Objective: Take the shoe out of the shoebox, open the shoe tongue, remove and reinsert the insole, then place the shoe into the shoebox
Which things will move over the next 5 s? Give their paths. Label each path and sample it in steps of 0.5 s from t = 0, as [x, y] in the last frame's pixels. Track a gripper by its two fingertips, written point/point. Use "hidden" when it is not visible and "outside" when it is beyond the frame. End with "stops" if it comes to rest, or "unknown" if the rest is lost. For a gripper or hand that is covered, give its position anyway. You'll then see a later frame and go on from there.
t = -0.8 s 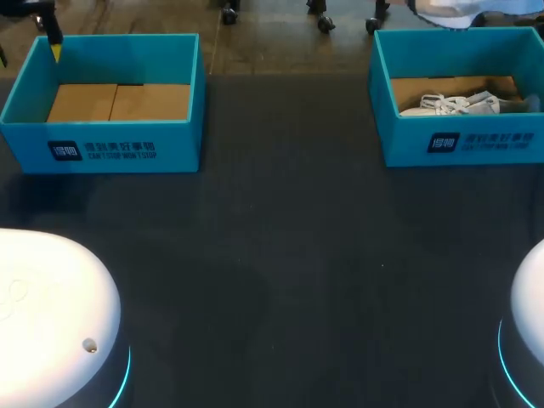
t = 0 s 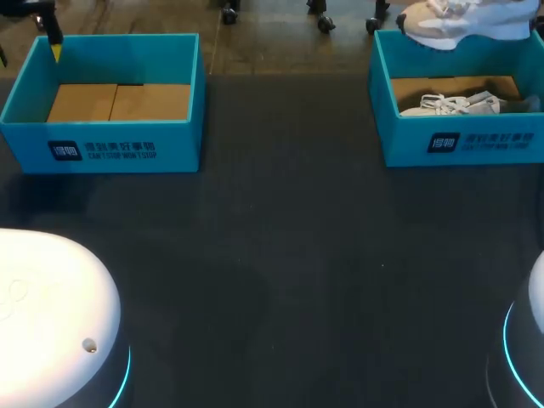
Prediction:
white sneaker: [469, 16] [468, 26] [464, 34] [465, 42] [465, 46] [464, 50] [462, 58] [461, 64] [459, 69] [457, 75] [455, 76]
robot's right gripper: [536, 6]/[542, 4] [535, 19]/[541, 17] [529, 27]/[535, 25] [527, 36]/[533, 34] [528, 42]/[534, 40] [529, 43]/[535, 42] [528, 54]/[534, 53] [521, 63]/[527, 62] [520, 74]/[525, 73] [515, 79]/[521, 78] [508, 81]/[517, 80]

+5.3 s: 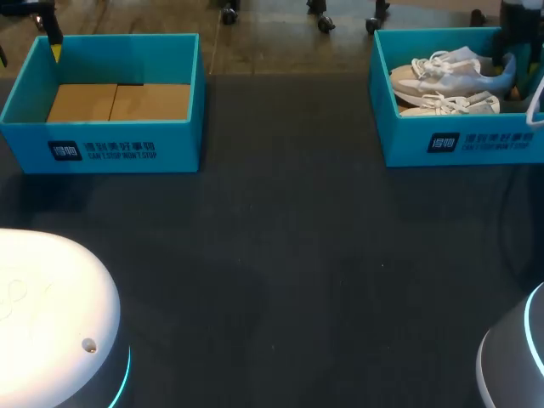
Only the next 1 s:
robot's right gripper: [502, 74]/[528, 72] [491, 52]/[530, 51] [480, 38]/[522, 38]

